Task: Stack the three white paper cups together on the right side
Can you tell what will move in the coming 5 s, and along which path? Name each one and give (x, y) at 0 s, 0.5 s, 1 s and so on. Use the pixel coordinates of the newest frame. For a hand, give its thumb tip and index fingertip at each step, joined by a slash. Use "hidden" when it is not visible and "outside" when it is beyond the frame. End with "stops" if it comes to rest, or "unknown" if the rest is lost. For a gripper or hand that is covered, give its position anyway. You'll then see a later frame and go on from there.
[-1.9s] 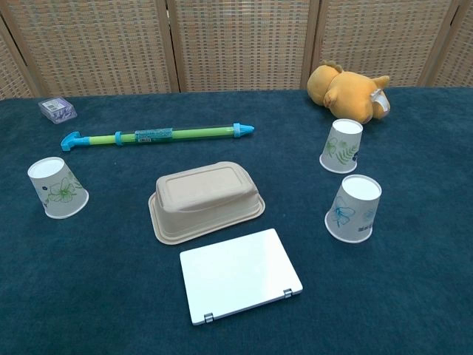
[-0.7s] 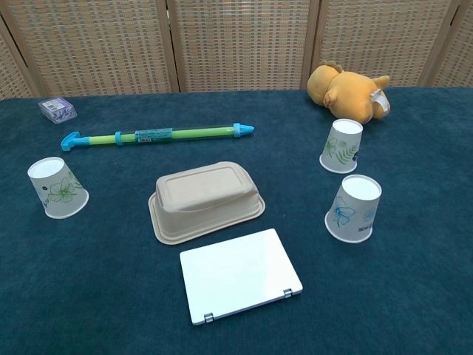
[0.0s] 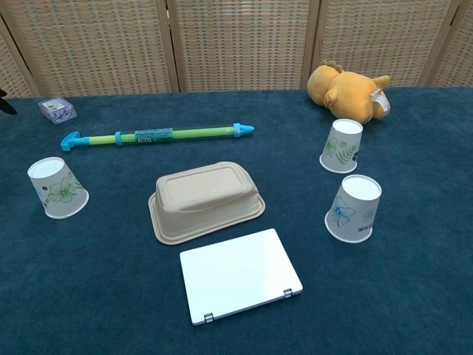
white paper cup with green flower: (59, 188) (59, 188) (59, 188) (57, 187) (79, 169) (152, 143) (196, 149) (203, 157) stops
left robot hand: (0, 159)/(16, 113) (27, 183)/(57, 138) (33, 193)/(58, 155) (40, 196)/(59, 160) (64, 179)/(78, 142) (137, 153)/(153, 111) (180, 158)/(197, 118) (191, 171)/(217, 117) (156, 130)/(181, 59) outside outside

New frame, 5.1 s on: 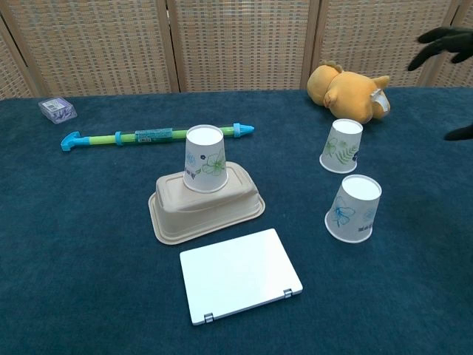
white paper cup with green flower: (205, 159) (205, 159) (205, 159) (202, 160) (202, 160) (202, 160) (207, 156) (250, 131) (314, 106) (345, 110) (346, 130)
right robot hand: (446, 138)/(409, 69) (310, 145)/(279, 89) (260, 161)/(231, 108) (231, 177)/(205, 127) (213, 174)/(188, 129) (210, 183)/(188, 135) (211, 178)/(191, 130) (252, 152)/(235, 104) (315, 127)/(301, 81) (346, 130)/(335, 89) (354, 128)/(337, 84)

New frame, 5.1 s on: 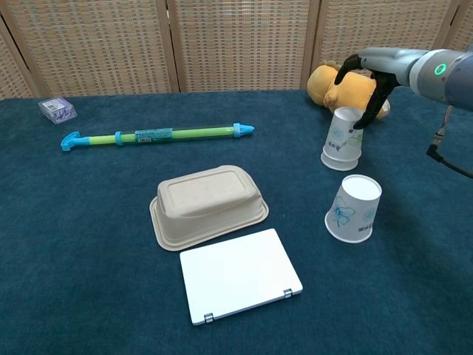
white paper cup with blue flower: (353, 209) (353, 209) (353, 209) (353, 209) (353, 209) (350, 199) (346, 171) (348, 113) (350, 109) (355, 121) (348, 136)
right robot hand: (355, 127)/(336, 83) (359, 126)/(335, 79) (365, 151)/(332, 104) (367, 198)/(331, 152) (367, 212)/(336, 172) (362, 206)/(339, 171) (355, 179)/(337, 146) (354, 120)/(341, 88) (356, 114)/(343, 84) (372, 117)/(353, 82) (399, 134)/(367, 77)

